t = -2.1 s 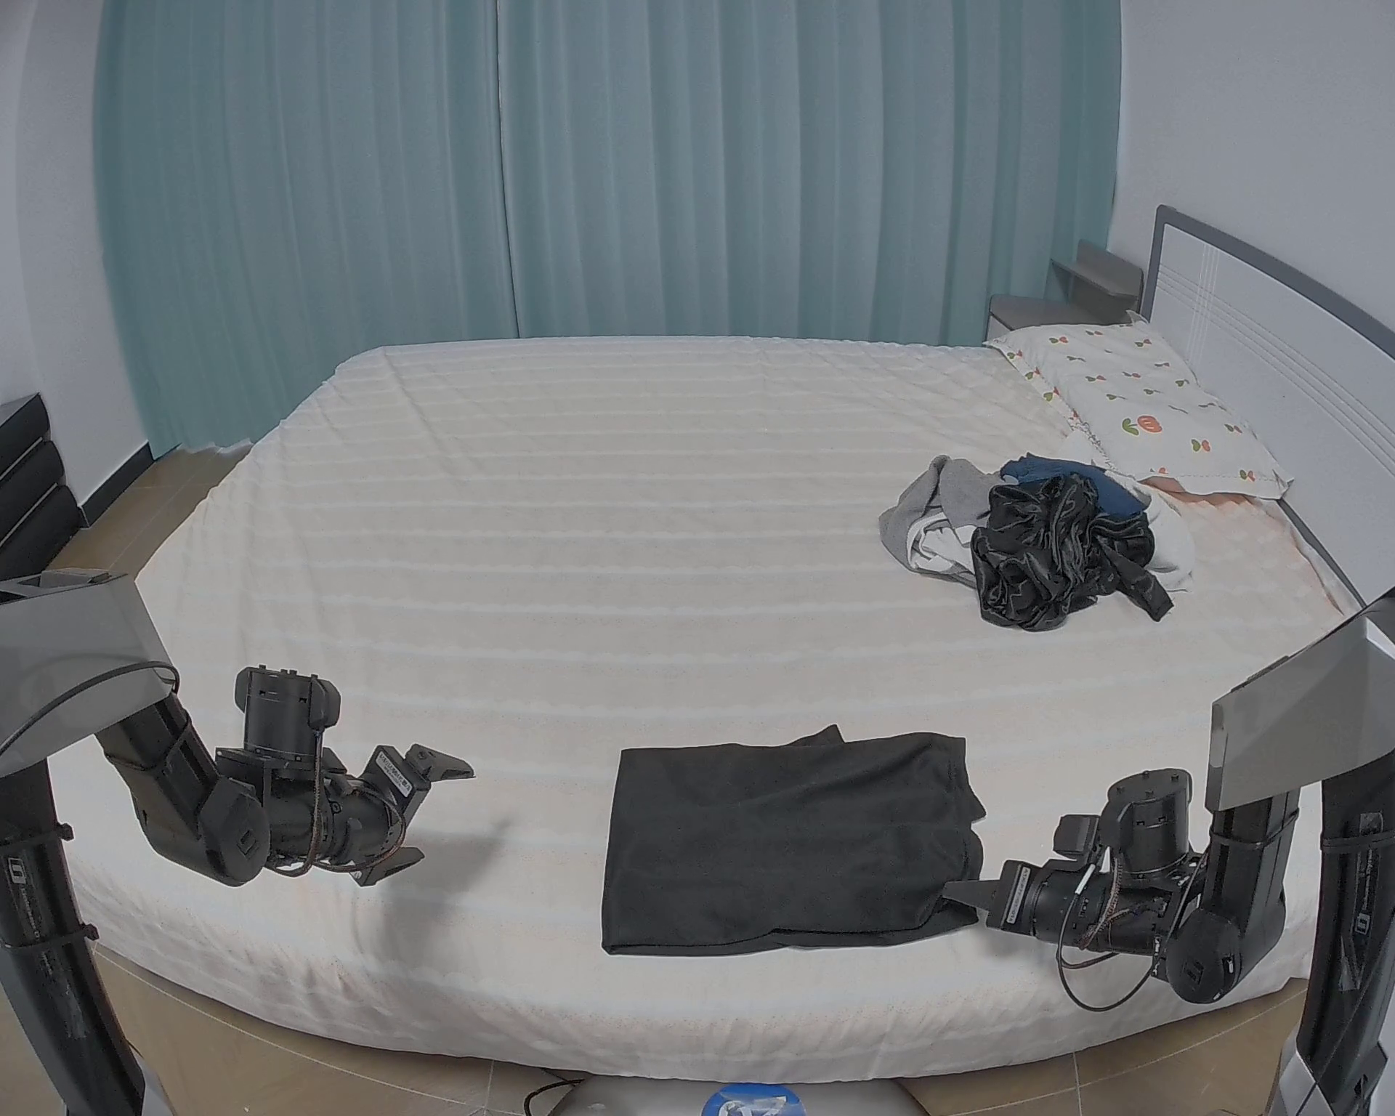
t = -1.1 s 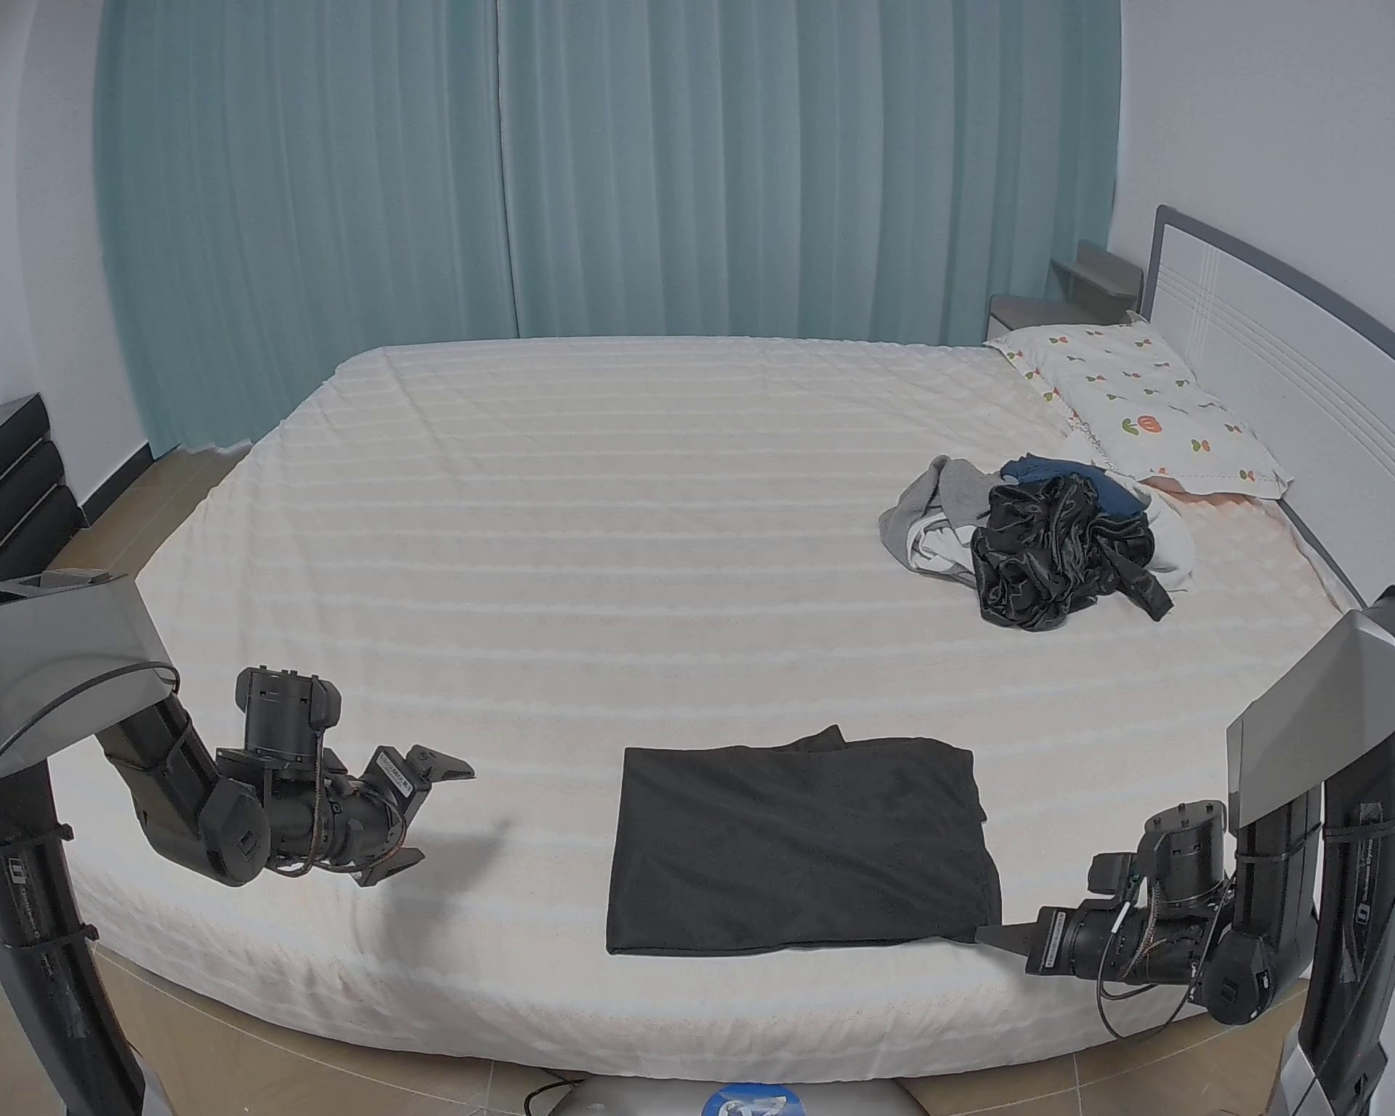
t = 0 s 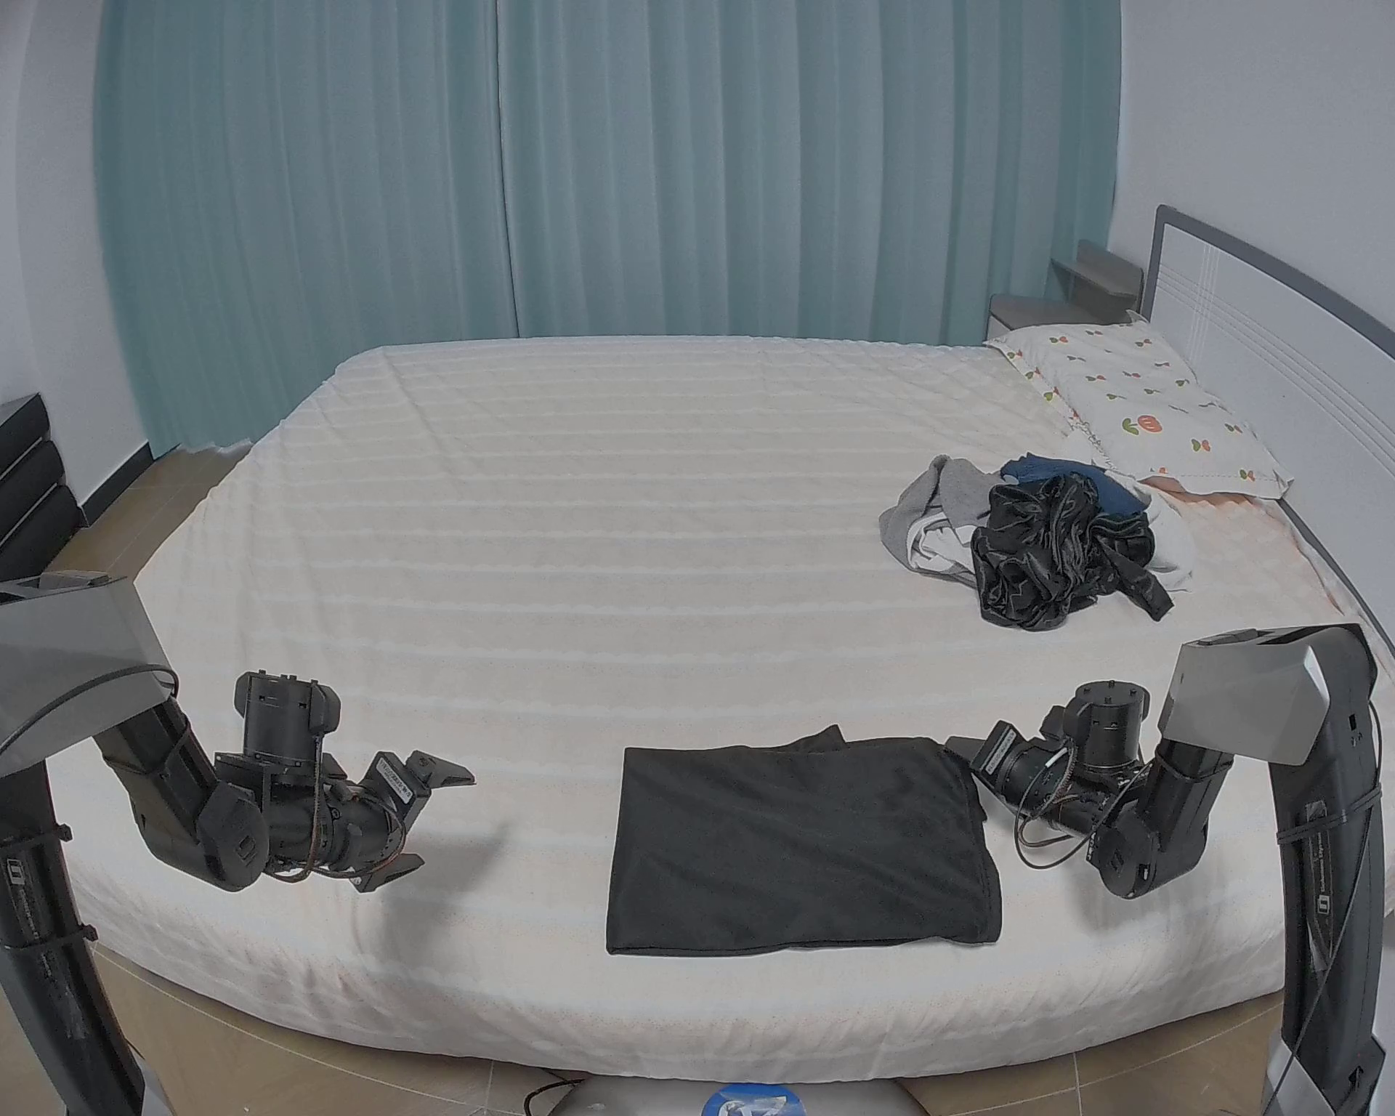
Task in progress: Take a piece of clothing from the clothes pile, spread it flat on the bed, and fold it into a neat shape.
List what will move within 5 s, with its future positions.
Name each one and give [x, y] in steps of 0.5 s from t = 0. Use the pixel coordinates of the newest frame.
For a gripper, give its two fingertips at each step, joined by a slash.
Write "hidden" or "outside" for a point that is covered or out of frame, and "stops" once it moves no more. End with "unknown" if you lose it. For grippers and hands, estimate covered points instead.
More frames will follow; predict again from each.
black folded garment: [802, 844] [804, 844] [804, 844] [804, 844] [803, 837] [792, 808] [761, 808] [729, 814] [697, 820] [687, 821] [683, 820]
robot's left gripper: [423, 856]/[472, 777] [423, 857]/[472, 778] [426, 858]/[476, 780] [426, 857]/[476, 779] [430, 861]/[483, 783] [460, 850]/[510, 768] [476, 834]/[525, 748] [485, 800]/[550, 738] [505, 808]/[579, 769] [535, 808]/[570, 790] [539, 795]/[546, 791]
robot's right gripper: [960, 734]/[965, 740] [982, 728]/[984, 731] [973, 697]/[1009, 743] [1019, 745]/[1051, 811] [1022, 764]/[1052, 833] [1021, 766]/[1051, 836] [1022, 765]/[1052, 835] [1016, 772]/[1048, 840] [1007, 784]/[1040, 852] stops

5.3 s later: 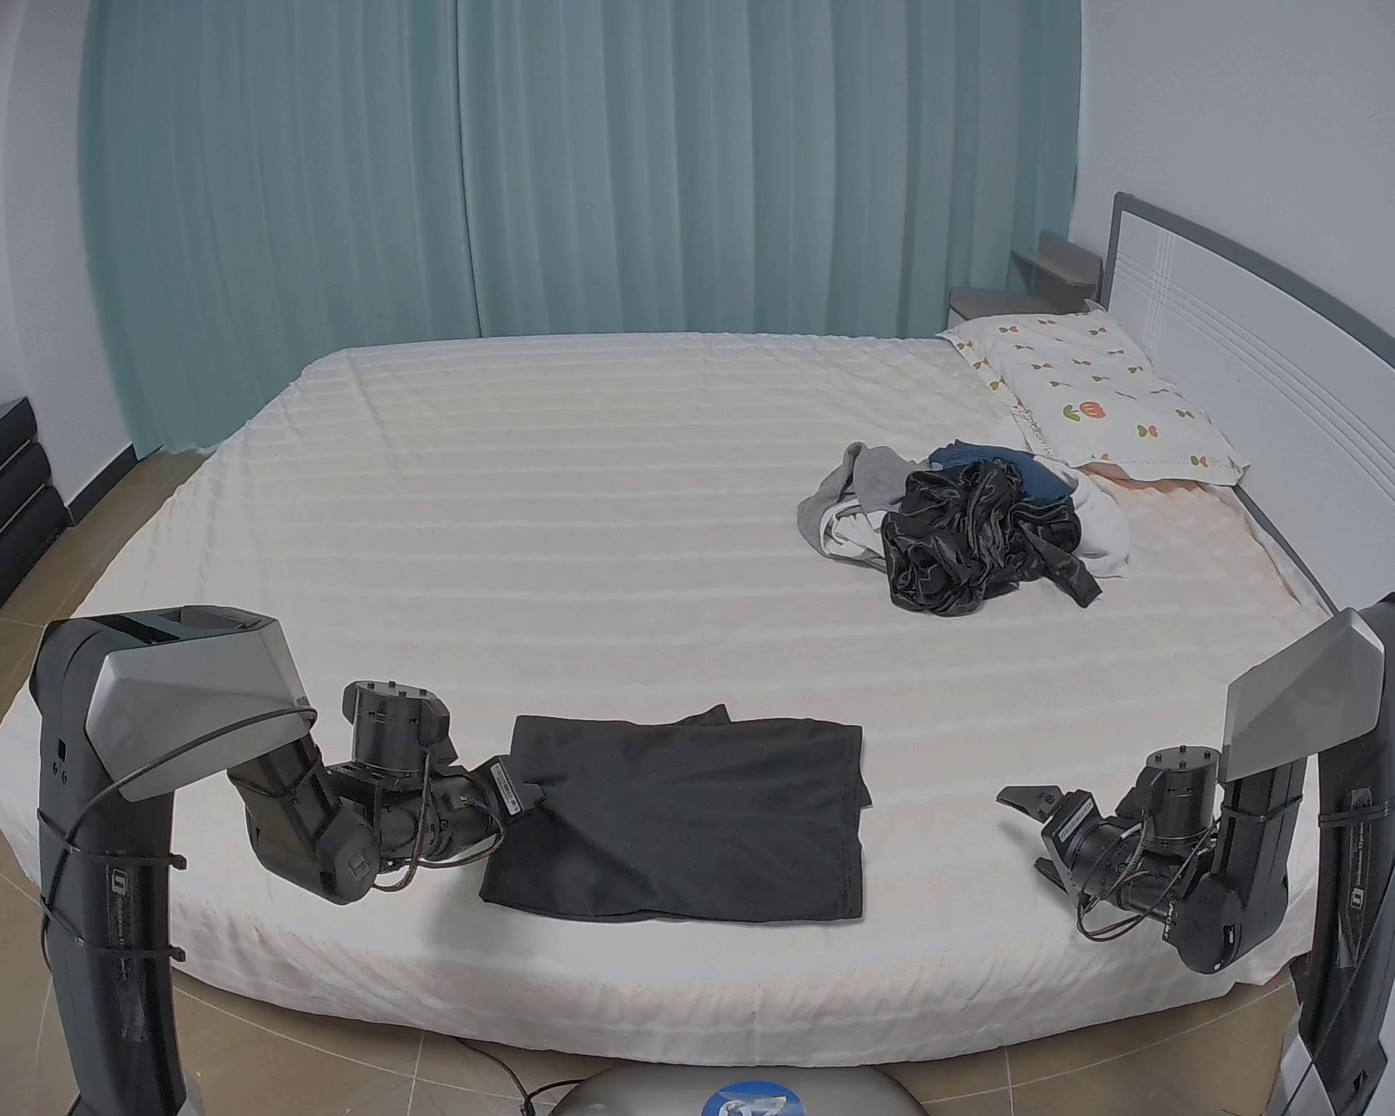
black folded garment: [680, 820] [676, 825] [669, 830] [665, 839] [671, 850] stops
robot's left gripper: [531, 795]/[538, 791] [519, 802]/[525, 798] [507, 809]/[513, 805] [503, 819]/[509, 815] [495, 832]/[517, 819] [477, 789]/[544, 737] [498, 776]/[564, 724] [519, 770]/[528, 763] [503, 767]/[506, 764] stops
robot's right gripper: [1006, 787]/[1039, 855] [1006, 787]/[1040, 854] [1006, 787]/[1040, 854] [1006, 786]/[1040, 853] [985, 788]/[1024, 853] [920, 821]/[980, 861] [863, 799]/[927, 829] [862, 771]/[924, 804] [824, 734]/[888, 768] [836, 731]/[840, 733] [853, 715]/[857, 717]

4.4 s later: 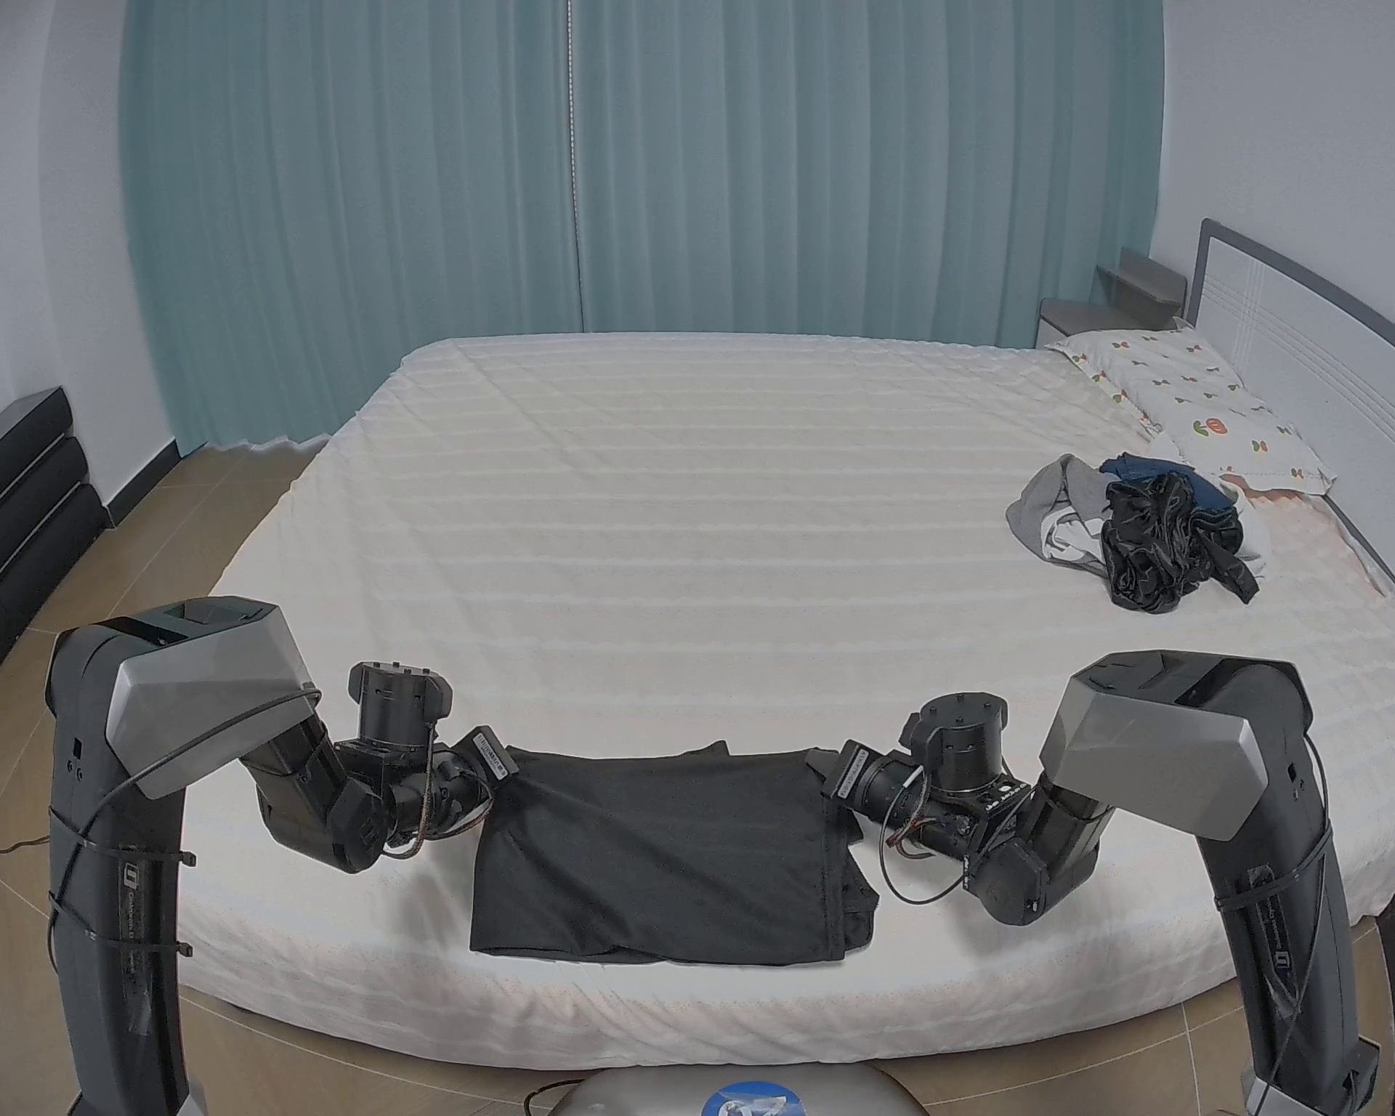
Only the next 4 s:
robot's left gripper: [502, 769]/[505, 766] [501, 769]/[505, 766] [501, 777]/[507, 772] [447, 780]/[507, 718] [385, 738]/[448, 679] [266, 724]/[333, 678] [136, 776]/[204, 758] [53, 889]/[133, 915] [76, 931]/[176, 992]
robot's right gripper: [825, 741]/[834, 745] [853, 716]/[857, 718] [829, 704]/[875, 729] [880, 692]/[942, 732] [1024, 671]/[1086, 708] [1166, 679]/[1231, 678] [1259, 856]/[1328, 815] [1295, 956]/[1371, 904] [1308, 943]/[1383, 890]

